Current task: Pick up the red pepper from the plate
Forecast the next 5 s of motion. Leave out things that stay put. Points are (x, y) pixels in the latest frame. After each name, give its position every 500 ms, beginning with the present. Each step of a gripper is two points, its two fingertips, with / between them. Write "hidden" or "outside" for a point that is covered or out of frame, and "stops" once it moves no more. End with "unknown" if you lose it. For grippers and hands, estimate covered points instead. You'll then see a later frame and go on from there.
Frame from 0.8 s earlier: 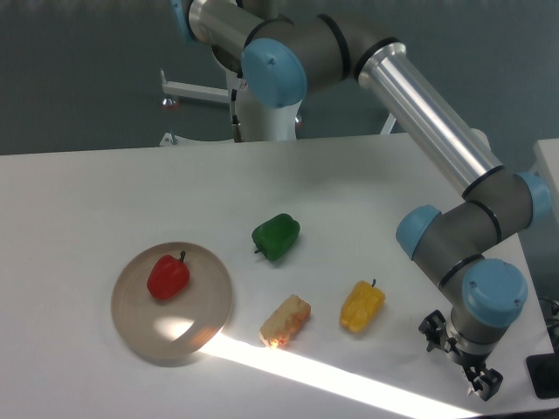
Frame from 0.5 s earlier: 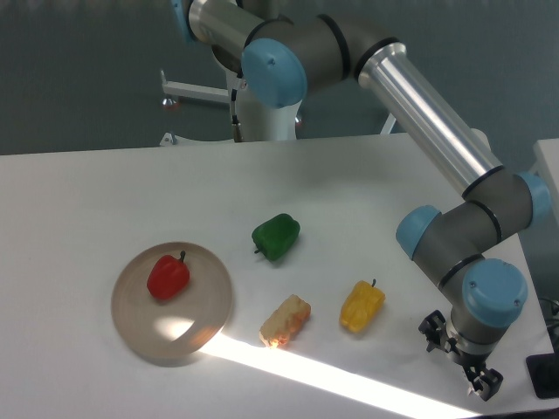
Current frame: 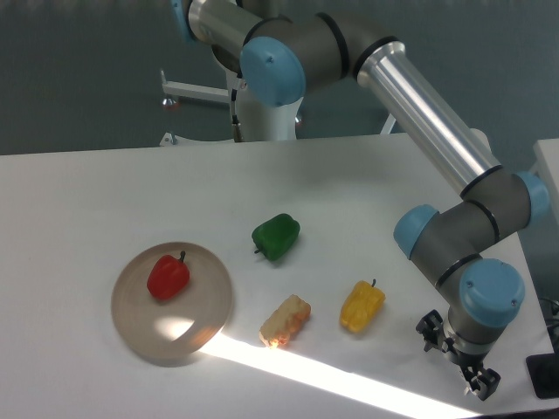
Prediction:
gripper: (470, 389)/(433, 349) (466, 390)/(428, 349) (394, 360)/(353, 321) (300, 325)/(258, 291) (234, 295)/(198, 259) (207, 287)/(174, 254) (195, 280)/(159, 251) (193, 283)/(157, 256) (187, 284)/(151, 258) (187, 288)/(152, 262) (188, 288)/(153, 263)

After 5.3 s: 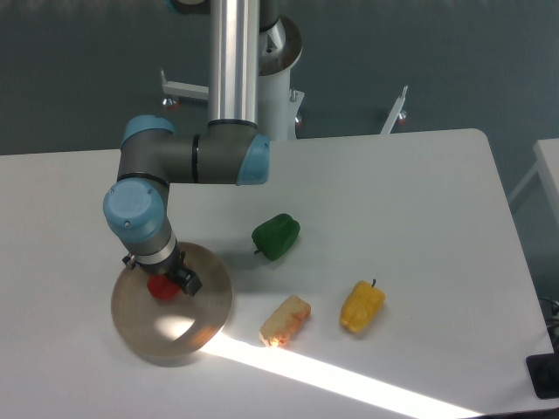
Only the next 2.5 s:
red pepper: (168, 278) (168, 278) (166, 278) (180, 271) (226, 263) (273, 258)
gripper: (188, 288)/(153, 262) (187, 288)/(154, 263) (182, 285)/(159, 268) (179, 285)/(158, 269) (236, 271)/(215, 252) (322, 266)/(300, 246)

